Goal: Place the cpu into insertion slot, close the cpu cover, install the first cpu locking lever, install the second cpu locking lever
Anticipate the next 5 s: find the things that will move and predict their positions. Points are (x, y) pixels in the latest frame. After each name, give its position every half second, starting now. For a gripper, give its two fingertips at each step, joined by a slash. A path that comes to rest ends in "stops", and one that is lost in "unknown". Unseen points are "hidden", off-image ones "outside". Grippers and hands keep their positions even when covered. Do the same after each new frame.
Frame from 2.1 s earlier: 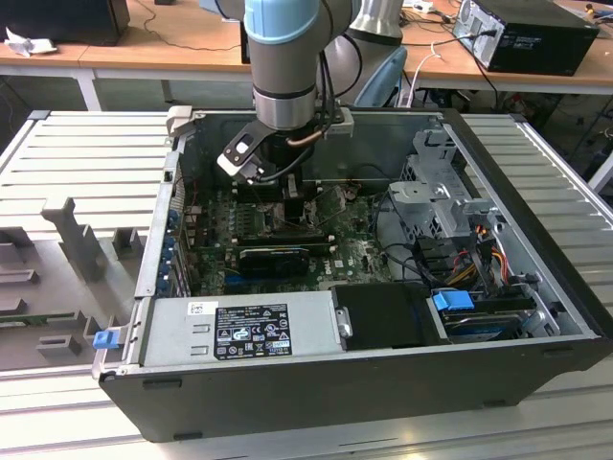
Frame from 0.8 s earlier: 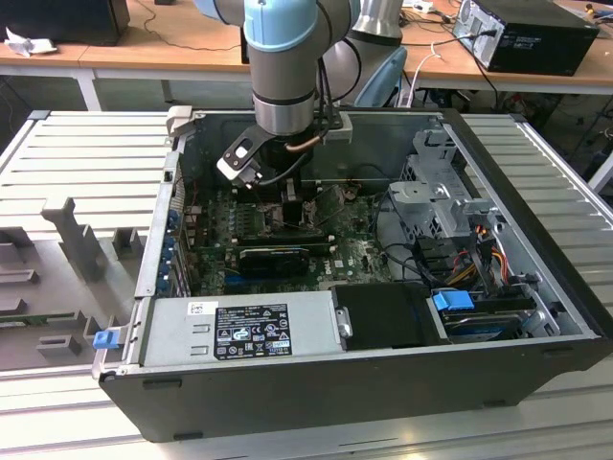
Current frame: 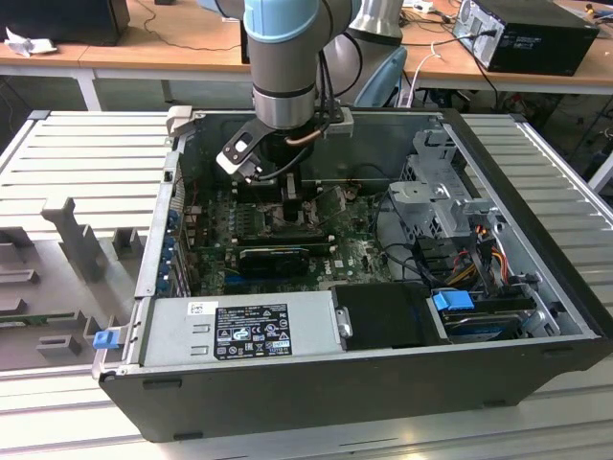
gripper: (291, 223)/(289, 212) (290, 214)/(290, 214) (290, 210)/(290, 210) (290, 207)/(290, 207) (294, 207)/(294, 207) (295, 207)/(295, 207) (295, 206)/(295, 205) (295, 205)/(295, 204) stops

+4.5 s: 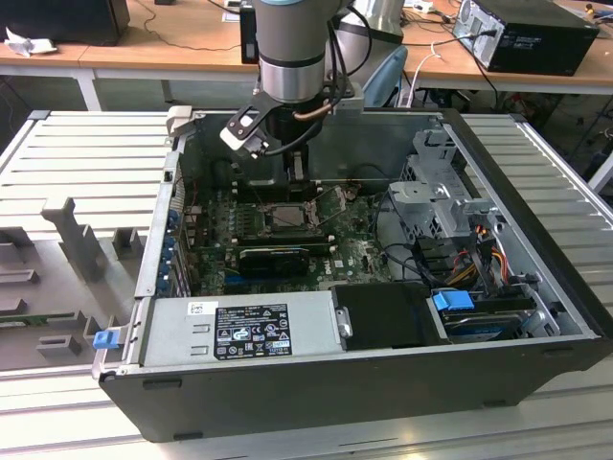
gripper: (296, 201)/(296, 201) (296, 200)/(296, 200) (296, 199)/(296, 198) (296, 197)/(296, 196) (296, 193)/(296, 192) (297, 191)/(297, 191) (297, 188)/(297, 188) (299, 187)/(299, 187) (305, 187)/(305, 187) (308, 187)/(308, 187) (311, 187)/(311, 187)

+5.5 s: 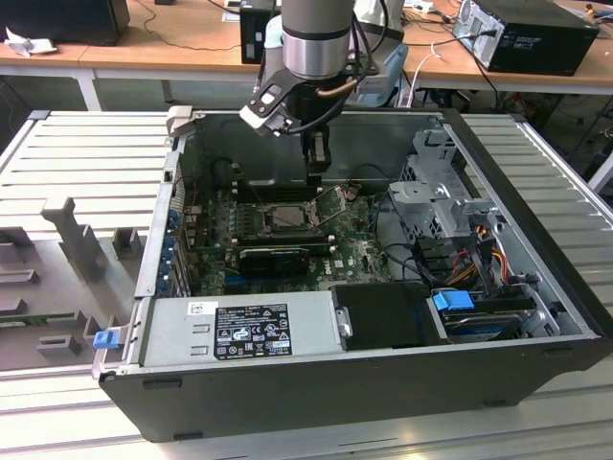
gripper: (312, 187)/(312, 187) (315, 187)/(315, 187) (316, 187)/(316, 187) (320, 187)/(320, 186) (324, 187)/(324, 186) (329, 187)/(329, 186) (335, 188)/(335, 188) (335, 189)/(335, 189) (336, 190)/(336, 189) (341, 191)/(341, 190) (347, 192)/(347, 192)

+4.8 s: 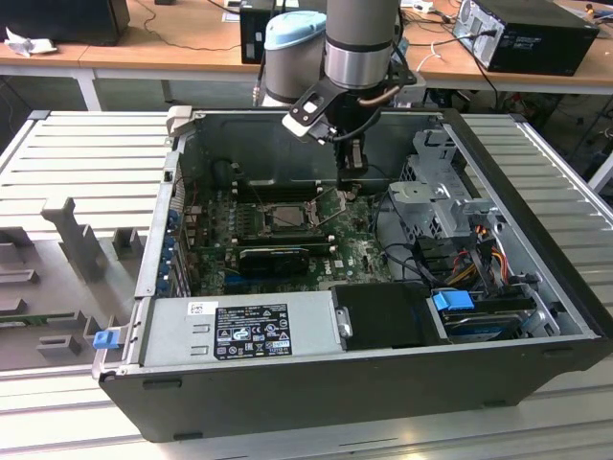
gripper: (344, 191)/(343, 191) (354, 194)/(354, 193) (357, 198)/(357, 198) (351, 200)/(351, 200) (349, 201)/(349, 200) (347, 201)/(347, 200) (345, 201)/(345, 200) (344, 201)/(343, 200) stops

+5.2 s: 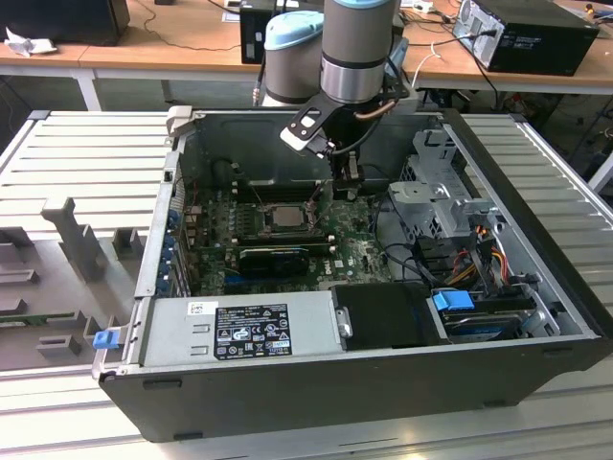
metal CPU socket cover: (321, 202) (320, 202) (319, 202) (318, 202) (317, 201) (316, 201) (314, 200) (311, 200) (298, 210) (290, 217) (290, 217)
gripper: (339, 200)/(339, 200) (337, 200)/(337, 200) (336, 200)/(336, 200) (335, 200)/(335, 200) (333, 200)/(333, 200) (331, 200)/(331, 200) (328, 201)/(328, 200) (324, 201)/(324, 200) (316, 201)/(316, 201) (309, 205)/(309, 205) (304, 209)/(304, 209)

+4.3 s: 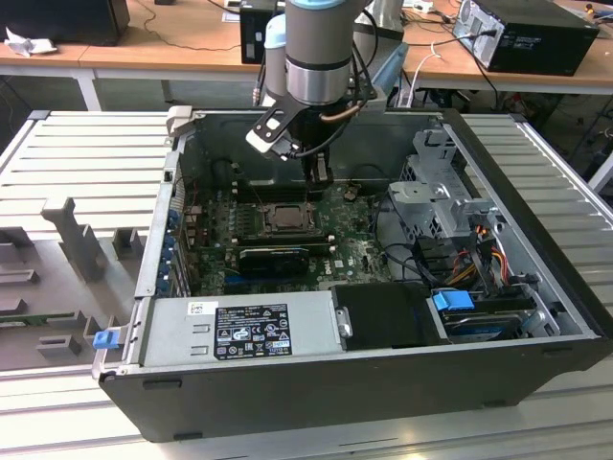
gripper: (312, 203)/(312, 203) (307, 208)/(306, 208) (298, 209)/(298, 209) (290, 209)/(289, 209) (285, 209)/(285, 209) (285, 208)/(285, 208) (285, 206)/(285, 206) (285, 205)/(285, 204) (285, 202)/(285, 202) (285, 199)/(285, 199) (286, 192)/(286, 191)

